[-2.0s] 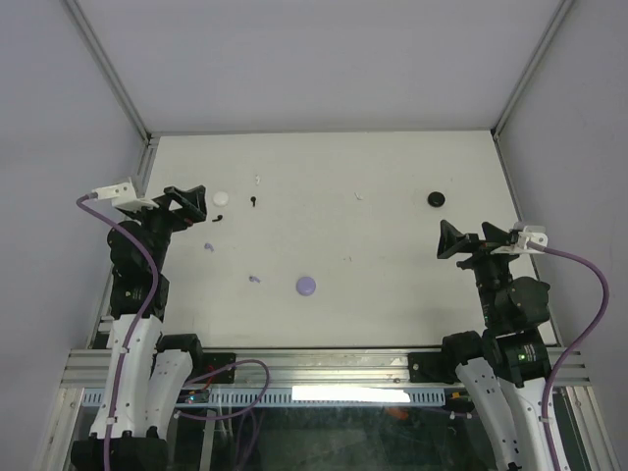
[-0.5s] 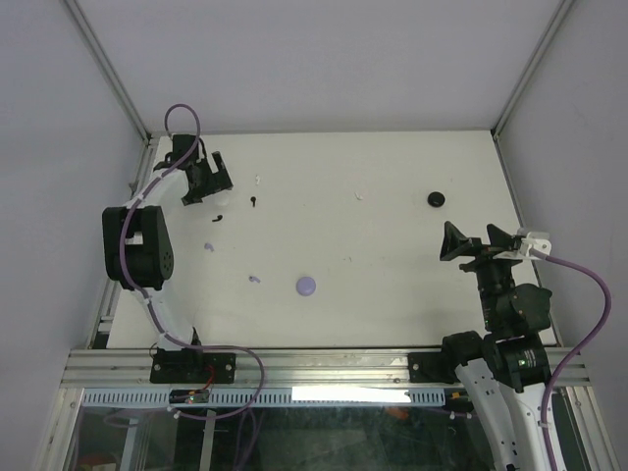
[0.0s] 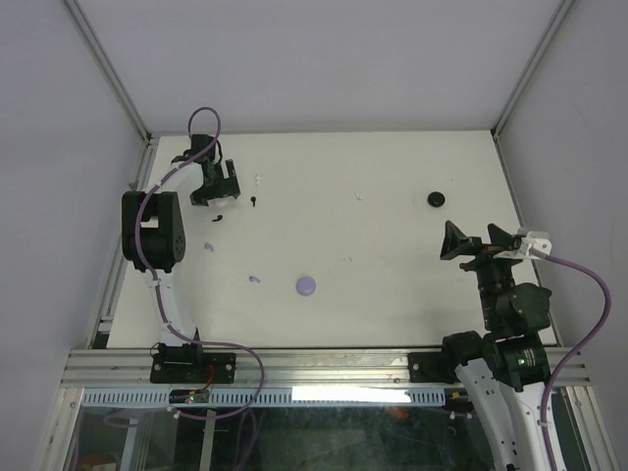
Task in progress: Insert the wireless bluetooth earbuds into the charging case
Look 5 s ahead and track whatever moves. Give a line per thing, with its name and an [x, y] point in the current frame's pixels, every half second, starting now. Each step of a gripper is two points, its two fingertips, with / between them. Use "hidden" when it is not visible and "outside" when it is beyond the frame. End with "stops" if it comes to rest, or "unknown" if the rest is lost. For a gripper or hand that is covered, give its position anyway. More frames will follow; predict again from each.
white charging case: [221, 198] [221, 198] [224, 200] [241, 202] hidden hidden hidden hidden [343, 238] [345, 237] [350, 234]
robot's left gripper: [208, 204]/[235, 197] [209, 204]/[232, 200] [215, 201]/[230, 199] [241, 197]/[257, 198] [274, 196]/[289, 204] [309, 214]/[318, 232] [333, 227]/[334, 246] [342, 234]/[341, 254] [340, 228]/[340, 260] [314, 217]/[331, 246] [324, 218]/[335, 237]
robot's right gripper: [449, 221]/[490, 223] [449, 221]/[489, 223] [445, 223]/[485, 223] [420, 225]/[456, 217] [385, 229]/[411, 223] [368, 232]/[384, 227] [347, 238]/[356, 234] [335, 245]/[341, 242] [337, 244]/[339, 242] [344, 239]/[346, 236] [349, 236]/[350, 232]

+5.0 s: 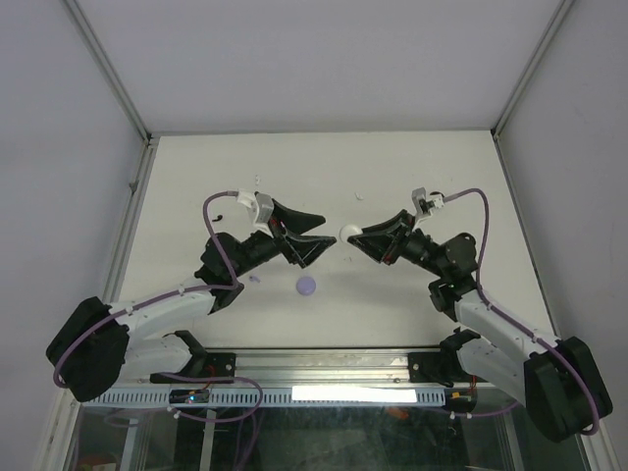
white charging case: [350, 234] [347, 234] [345, 234] [341, 237] [334, 242] [333, 246] [334, 249] stops
robot's left gripper: [325, 218]/[335, 237] [339, 228]/[341, 237] [341, 230]/[342, 234] [337, 231]/[338, 236] [331, 234]/[333, 240] [330, 238]/[332, 245] [334, 245]/[335, 252] stops
robot's right gripper: [349, 235]/[350, 232] [345, 237]/[346, 233] [342, 238]/[343, 234] [340, 247]/[343, 236] [338, 254]/[341, 237] [334, 260]/[334, 244] [331, 263]/[330, 251] stops

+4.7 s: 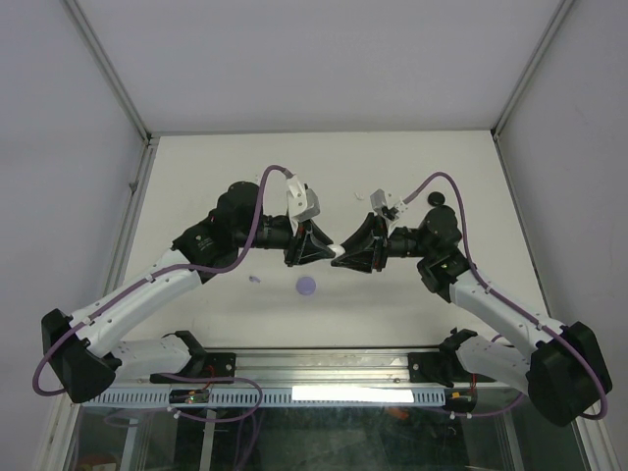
white charging case: [336, 252] [336, 253] [336, 256] [337, 258] [336, 254] [340, 246] [345, 238] stops
robot's left gripper: [334, 246]/[336, 253] [332, 244]/[335, 253] [326, 229]/[334, 250] [321, 220]/[334, 243] [315, 214]/[334, 242] [274, 187]/[307, 200] [249, 177]/[282, 176] [247, 169]/[262, 167] [254, 176]/[263, 176] [256, 177]/[260, 177] [260, 185]/[263, 185]
robot's right gripper: [331, 261]/[330, 254] [331, 263]/[331, 256] [333, 266]/[332, 259] [333, 267]/[333, 260] [332, 263]/[332, 256] [337, 253]/[339, 247] [341, 247]/[345, 241] [341, 248]/[344, 243] stops

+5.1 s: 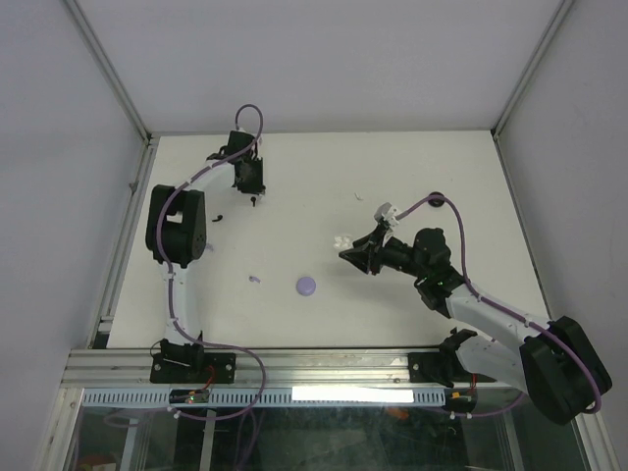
white charging case: [343, 242] [341, 239] [338, 231] [336, 222] [336, 217] [338, 216] [339, 215] [340, 213] [341, 213] [341, 213] [338, 219]
white earbud: [260, 195] hidden hidden [320, 209] [326, 210] [333, 212] [336, 214] [337, 213] [337, 214] [337, 215] [334, 221]
robot's left gripper: [261, 192]/[264, 192] [272, 186]/[275, 186] [293, 179]/[295, 179] [312, 192]/[315, 194] [325, 202]/[327, 205] [332, 206]/[334, 209] [334, 205]/[336, 209] [333, 207]/[335, 210] [332, 204]/[336, 208] [325, 203]/[334, 213] [317, 208]/[324, 220]
robot's right gripper: [339, 252]/[342, 247] [336, 250]/[339, 244] [332, 242]/[335, 236] [330, 229]/[332, 222] [330, 226]/[332, 219] [330, 224]/[333, 218] [330, 224]/[333, 218] [332, 221]/[335, 215] [332, 222]/[335, 216] [333, 222]/[336, 216] [331, 230]/[333, 223]

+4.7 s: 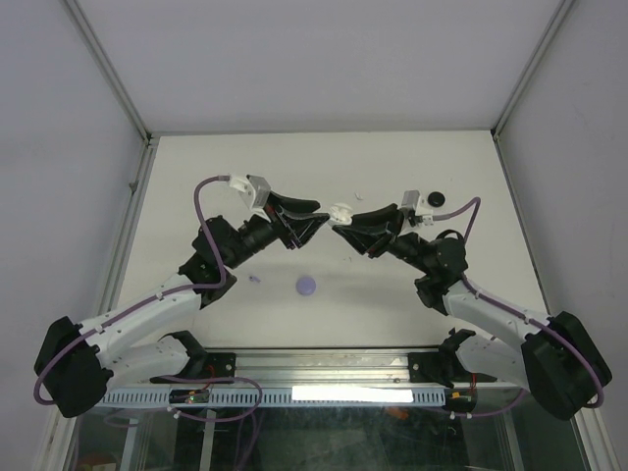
white charging case: [341, 214] [336, 222] [333, 230] [332, 231] [332, 231] [329, 233] [329, 235] stops
white earbud: [337, 216] [332, 225] [329, 233] [328, 234] [328, 234] hidden hidden hidden hidden hidden hidden
robot's left gripper: [318, 202]/[328, 212] [318, 213]/[325, 232] [323, 226]/[325, 243] [328, 234]/[328, 244] [326, 236]/[327, 241] [325, 231]/[325, 240] [325, 233]/[325, 239] [322, 235]/[323, 241] [322, 239]/[324, 245] [322, 236]/[324, 249] [327, 238]/[328, 246]
robot's right gripper: [334, 223]/[337, 217] [330, 231]/[331, 224] [329, 240]/[329, 232] [328, 241]/[329, 234] [328, 241]/[328, 234] [325, 243]/[325, 236] [325, 243]/[325, 235] [329, 249]/[329, 233] [329, 246]/[329, 238] [329, 241]/[329, 236] [328, 238]/[328, 233]

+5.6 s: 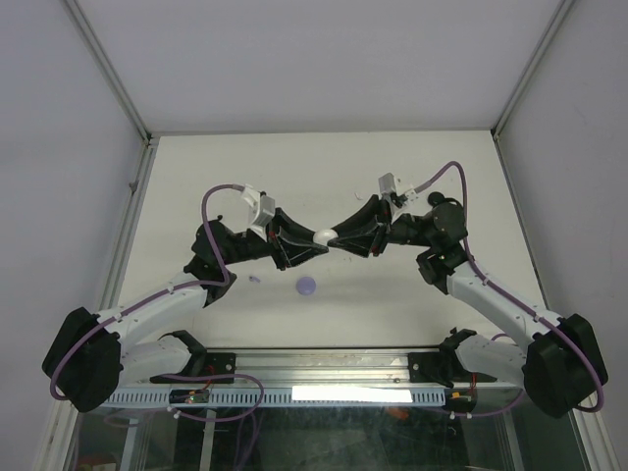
white charging case: [325, 237] [325, 242] [325, 244] [321, 243] [308, 234] [296, 232] [297, 234] stops
white earbud: hidden hidden hidden [317, 246] [305, 237] [293, 234] [294, 236] stops
robot's left gripper: [328, 240]/[329, 247] [327, 245]/[328, 252] [326, 247]/[328, 255] [326, 249]/[327, 257] [304, 239]/[308, 243] [296, 236]/[300, 240] [297, 240]/[301, 243] stops
robot's right gripper: [327, 240]/[327, 232] [325, 245]/[325, 234] [326, 243]/[326, 232] [326, 234]/[328, 221] [338, 200]/[349, 192] [341, 191]/[355, 187] [346, 189]/[360, 187] [343, 198]/[355, 194] [343, 211]/[354, 207] [353, 203]/[365, 198] [355, 199]/[364, 195]

